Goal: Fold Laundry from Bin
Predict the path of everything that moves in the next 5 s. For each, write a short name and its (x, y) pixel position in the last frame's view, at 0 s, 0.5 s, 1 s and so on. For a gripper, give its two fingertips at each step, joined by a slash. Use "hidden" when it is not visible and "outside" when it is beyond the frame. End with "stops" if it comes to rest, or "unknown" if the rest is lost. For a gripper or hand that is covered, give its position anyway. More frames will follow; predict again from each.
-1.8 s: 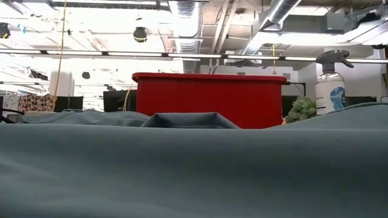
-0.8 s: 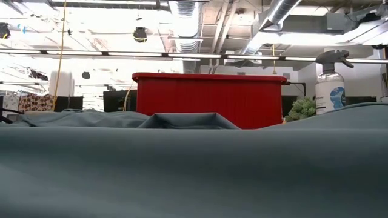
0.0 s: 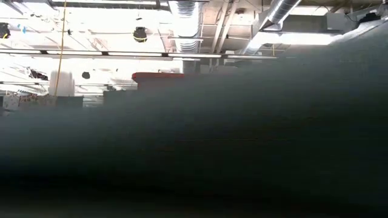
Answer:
blue-gray trousers: (212, 139) (200, 91) (207, 96) (220, 94) (221, 103) (220, 113) (215, 119) (215, 123) stops
robot's left gripper: outside outside (2, 11)/(2, 11) (87, 18)/(87, 18) (110, 36)/(110, 36) (104, 73)/(104, 73) (119, 79)/(119, 80) (133, 82)/(135, 85) (106, 73)/(113, 71) (87, 94)/(97, 90) (87, 100)/(98, 97)
robot's right gripper: outside outside outside outside (334, 34)/(335, 34) outside outside outside outside (385, 85)/(385, 84) (384, 85)/(384, 85)

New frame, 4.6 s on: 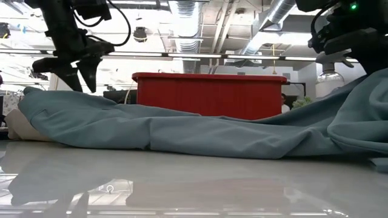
blue-gray trousers: (215, 125) (215, 126) (215, 126) (215, 127) (218, 126) (220, 125) (223, 124) (221, 125) (219, 126) (213, 129) (209, 131)
robot's left gripper: (84, 95)/(95, 92) (87, 102)/(98, 99) (83, 106)/(94, 103) (83, 111)/(85, 111) (97, 91)/(97, 91) (98, 96)/(98, 96) (101, 91)/(101, 92) (98, 93)/(106, 93) (134, 42)/(141, 35) (139, 27)/(145, 18) (161, 21)/(164, 5)
robot's right gripper: (385, 85)/(385, 84) (383, 85)/(384, 85) (381, 86)/(382, 86) (381, 86)/(381, 86) (378, 86)/(378, 86) (378, 86)/(378, 86) (376, 87)/(376, 86) (372, 87)/(373, 86) (359, 90)/(359, 90) (359, 72)/(362, 71) (347, 69)/(351, 68)

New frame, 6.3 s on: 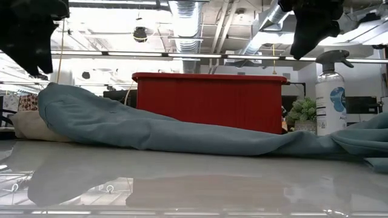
robot's left gripper: (37, 75)/(50, 73) (34, 86)/(45, 90) (38, 95)/(39, 96) (48, 80)/(48, 80) (20, 46)/(22, 26) (37, 88)/(58, 73) (54, 106)/(74, 90) (39, 89)/(61, 73) (27, 81)/(43, 72) (55, 85)/(73, 78) (61, 109)/(79, 107)
robot's right gripper: (292, 55)/(296, 59) (293, 56)/(296, 60) (293, 56)/(296, 60) (288, 53)/(292, 57) (278, 57)/(283, 68) (273, 52)/(282, 66) (268, 52)/(276, 66) (262, 57)/(269, 68) (260, 59)/(267, 70) (258, 57)/(265, 68) (282, 65)/(291, 77)

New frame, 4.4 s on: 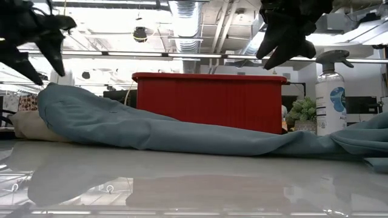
blue-gray trousers: (205, 133) (200, 133) (197, 134) (195, 134) (195, 134) (195, 134) (196, 134) (197, 133) (207, 130) (199, 134) (197, 135)
robot's left gripper: (45, 84)/(64, 77) (59, 106)/(77, 103) (61, 93)/(78, 87) (135, 51)/(144, 36) (145, 111)/(154, 105) (145, 115)/(152, 111) (141, 116)/(149, 113) (130, 125)/(137, 125) (123, 128)/(127, 129) (123, 128)/(127, 129) (125, 127)/(130, 128)
robot's right gripper: (258, 57)/(265, 69) (263, 57)/(272, 70) outside outside outside outside outside outside outside outside outside

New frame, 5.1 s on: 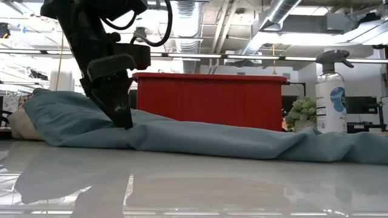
blue-gray trousers: (197, 135) (197, 135) (197, 135) (197, 135) (198, 135) (205, 128) (215, 118) (223, 110) (224, 109) stops
robot's left gripper: (125, 127)/(130, 128) (123, 128)/(129, 129) (123, 128)/(128, 129) (123, 128)/(128, 129) (124, 128)/(128, 129) (121, 130)/(126, 129) (138, 97)/(144, 84) (144, 57)/(155, 49) (151, 54)/(165, 39) (169, 67)/(182, 46) (159, 60)/(173, 38)
robot's right gripper: outside outside outside outside outside outside outside outside (213, 1)/(213, 1) outside outside

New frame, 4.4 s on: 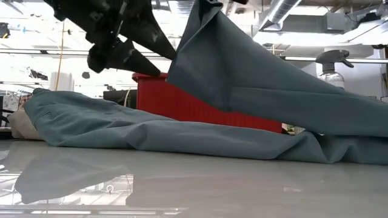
blue-gray trousers: (224, 108) (224, 106) (223, 104) (223, 103) (223, 102) (223, 102) (222, 105) (218, 114) (212, 119) (207, 119) (206, 119)
robot's left gripper: (162, 71)/(175, 54) (160, 69)/(173, 47) (155, 51)/(170, 32) (163, 45)/(179, 23) (165, 61)/(183, 45) (173, 67)/(190, 51) (176, 73)/(176, 73) (147, 50)/(147, 50) (121, 52)/(121, 52) (108, 55)/(108, 55) (106, 56)/(106, 56)
robot's right gripper: outside outside outside outside outside outside outside (210, 4)/(209, 7) (226, 17)/(214, 27) (203, 63)/(189, 68) (186, 71)/(173, 70)

